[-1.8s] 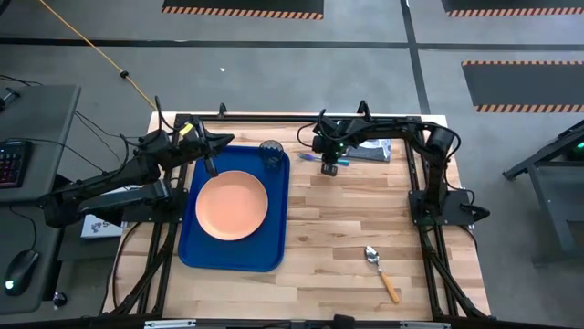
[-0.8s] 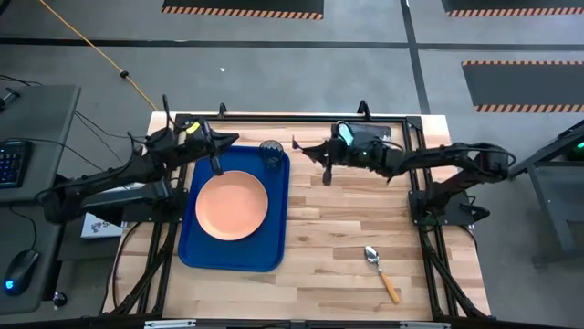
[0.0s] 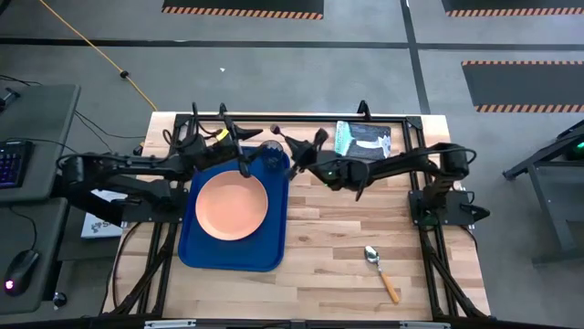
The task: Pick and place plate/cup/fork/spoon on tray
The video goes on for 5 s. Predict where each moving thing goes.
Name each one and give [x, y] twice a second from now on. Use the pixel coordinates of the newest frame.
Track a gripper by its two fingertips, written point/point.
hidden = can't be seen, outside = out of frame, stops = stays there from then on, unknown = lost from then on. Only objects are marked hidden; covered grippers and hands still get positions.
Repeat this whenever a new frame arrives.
iridescent fork: [282, 139] [280, 141] [277, 143] [276, 145] [266, 147] [251, 183] hidden hidden hidden hidden [229, 240]
robot's left gripper: [264, 131]/[269, 144] [264, 129]/[269, 142] [271, 128]/[277, 140] [272, 131]/[273, 132] [264, 131]/[264, 131] [246, 167]/[246, 167] [240, 232]/[240, 233] [240, 248]/[240, 248] [239, 257]/[239, 257] [243, 251]/[243, 251] [249, 245]/[248, 246]
robot's right gripper: [286, 138]/[286, 138] [282, 139]/[282, 139] [280, 144]/[280, 144] [281, 145]/[281, 144] [285, 150]/[291, 141] [290, 156]/[297, 144] stops

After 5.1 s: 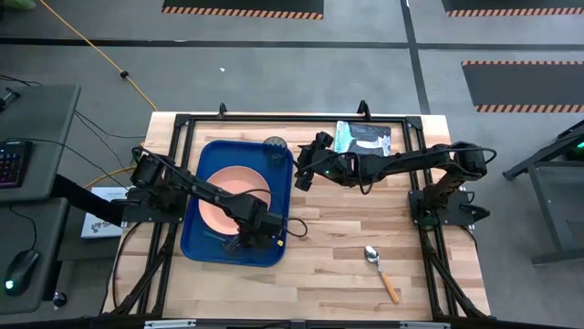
robot's left gripper: [250, 244]/[248, 246] [249, 232]/[244, 237] [245, 255]/[245, 255] [257, 261]/[257, 261] [256, 259]/[256, 259] [256, 254]/[256, 254] [259, 248]/[259, 248] [254, 237]/[254, 237] [264, 176]/[264, 176] [266, 180]/[266, 180] [267, 173]/[267, 173]
robot's right gripper: [292, 159]/[298, 147] [292, 159]/[298, 147] [292, 160]/[298, 147] [292, 159]/[298, 147] [292, 160]/[298, 147] [292, 159]/[298, 147] [292, 159]/[298, 147] [297, 161]/[303, 149] [340, 161]/[348, 150] [383, 235]/[392, 226] [381, 256]/[390, 250]

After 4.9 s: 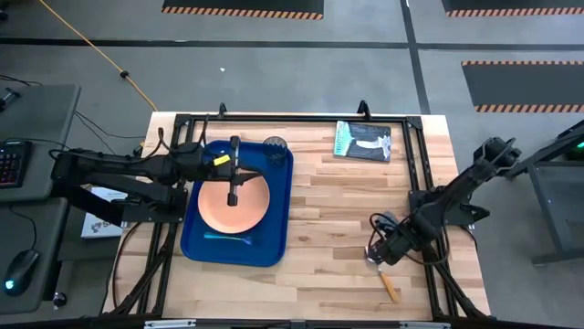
spoon with wooden handle: [382, 274] [382, 274] [382, 274] [384, 274] [385, 267] [354, 236] [315, 201] [290, 180] [287, 181] [286, 179] [279, 182]
robot's left gripper: [267, 172]/[267, 172] [267, 173]/[267, 173] [267, 173]/[267, 173] [267, 173]/[267, 173] [267, 173]/[267, 173] [268, 174]/[268, 174] [273, 178]/[273, 180] [280, 174]/[279, 190] [291, 180]/[289, 196] [291, 183]/[290, 187] [280, 171]/[280, 175]
robot's right gripper: [380, 251]/[390, 244] [372, 266]/[381, 260] [374, 269]/[384, 263] [377, 264]/[382, 261] [380, 260]/[381, 260] [359, 234]/[359, 234] [306, 188]/[306, 188] [286, 179]/[286, 179] [285, 181]/[285, 181] [285, 181]/[285, 181] [289, 174]/[291, 163]

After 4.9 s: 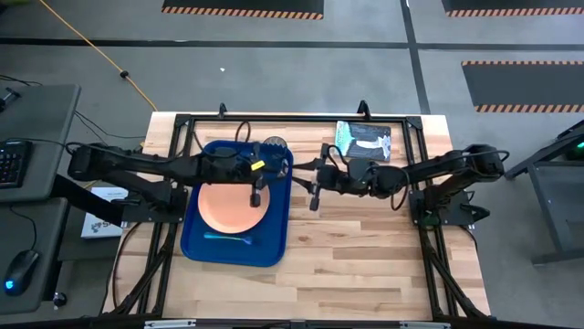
spoon with wooden handle: [283, 175] [262, 212] [246, 238] [237, 247] [228, 255] stops
robot's left gripper: [285, 174]/[285, 177] [253, 187]/[253, 190] [226, 247]/[226, 251] [215, 249]/[215, 252] [215, 247]/[214, 252] [216, 247]/[214, 253] [220, 246]/[219, 252] [229, 186]/[229, 186] [238, 188]/[238, 188] [238, 189]/[238, 189] [227, 181]/[227, 181]
robot's right gripper: [287, 175]/[289, 167] [295, 174]/[299, 160] stops

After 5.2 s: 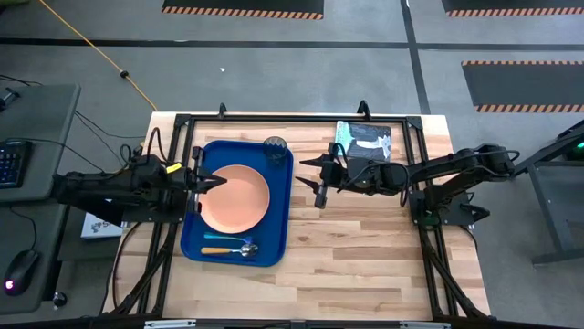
robot's right gripper: [296, 176]/[300, 163] [296, 177]/[299, 163] [309, 171]/[313, 157] [320, 166]/[325, 153] [362, 151]/[368, 141] [365, 153]/[370, 143] [365, 153]/[370, 143] [366, 157]/[370, 150] [370, 165]/[370, 164] [366, 171]/[366, 171] [366, 171]/[366, 171]

